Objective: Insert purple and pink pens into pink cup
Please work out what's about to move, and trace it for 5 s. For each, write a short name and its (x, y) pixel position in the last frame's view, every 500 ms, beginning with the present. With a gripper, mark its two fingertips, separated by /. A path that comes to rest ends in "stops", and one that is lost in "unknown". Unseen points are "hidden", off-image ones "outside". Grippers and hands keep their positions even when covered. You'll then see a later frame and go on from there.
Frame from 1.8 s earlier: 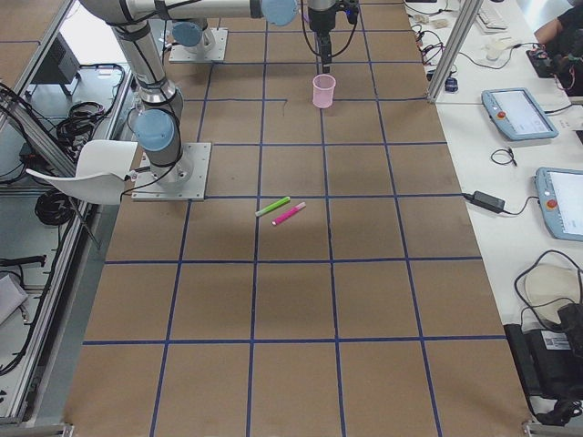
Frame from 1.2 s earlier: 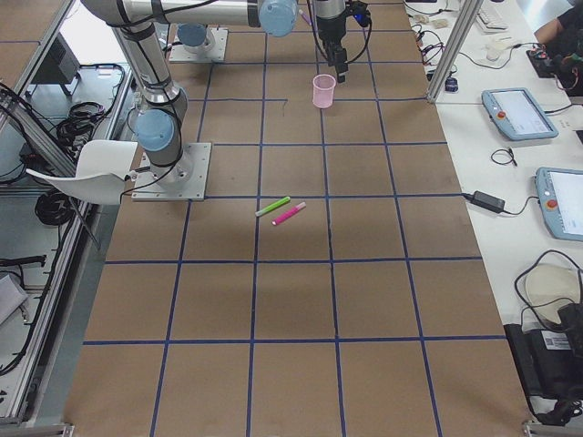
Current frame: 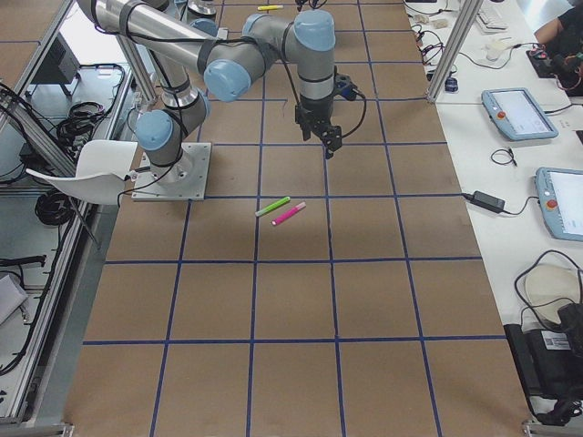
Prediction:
pink pen: (289, 214) (289, 214) (289, 214) (289, 214) (289, 214) (289, 214) (292, 207) (308, 180) (324, 153) (325, 122) (326, 90)
left gripper: (329, 157)/(306, 139) (315, 183)/(298, 165) (300, 209)/(289, 190) (292, 221)/(285, 204) (291, 219)/(284, 207) (290, 218)/(284, 209) (293, 211)/(289, 205) (310, 183)/(305, 178) (326, 156)/(321, 151) (327, 123)/(322, 120) (328, 90)/(323, 88)
right gripper: (300, 11)/(313, 9) (301, 15)/(314, 13) (303, 19)/(315, 16) (304, 21)/(315, 18) (305, 22)/(313, 19) (307, 22)/(313, 19) (309, 20)/(314, 18) (311, 18)/(316, 16) (313, 15)/(318, 14) outside outside

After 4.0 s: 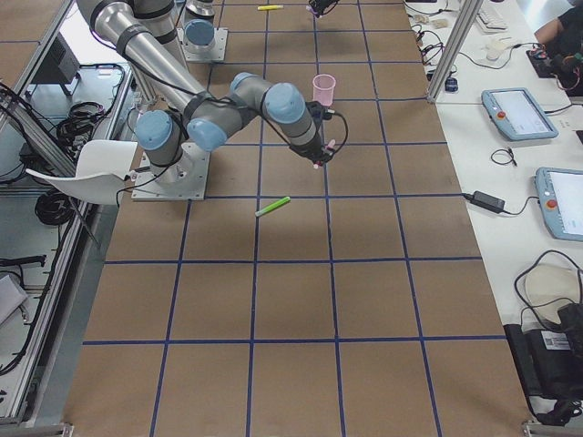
pink pen: (324, 154) (325, 122) (326, 90) (325, 69) (321, 78) (320, 85) (321, 89) (321, 93) stops
purple pen: (312, 12) hidden hidden hidden hidden hidden hidden (322, 38) (328, 46) (334, 55) (340, 65)
left gripper: (326, 157)/(321, 152) (327, 124)/(322, 120) (328, 90)/(323, 89) (328, 67)/(322, 66) (324, 74)/(318, 73) (327, 75)/(318, 72) (334, 74)/(321, 65) (341, 72)/(325, 58) (342, 71)/(327, 56) (342, 69)/(329, 54) (342, 68)/(331, 52)
right gripper: (313, 15)/(318, 14) outside outside outside outside outside outside (324, 39)/(326, 35) (330, 46)/(332, 41) (337, 54)/(338, 50) (344, 62)/(345, 58)

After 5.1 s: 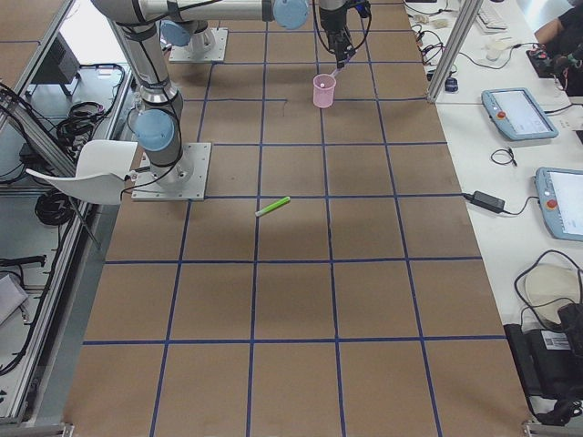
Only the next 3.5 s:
purple pen: (341, 66) (334, 75) (328, 83) stops
right gripper: (345, 64)/(346, 59) (340, 59)/(342, 53) (335, 54)/(338, 48) outside outside outside outside outside

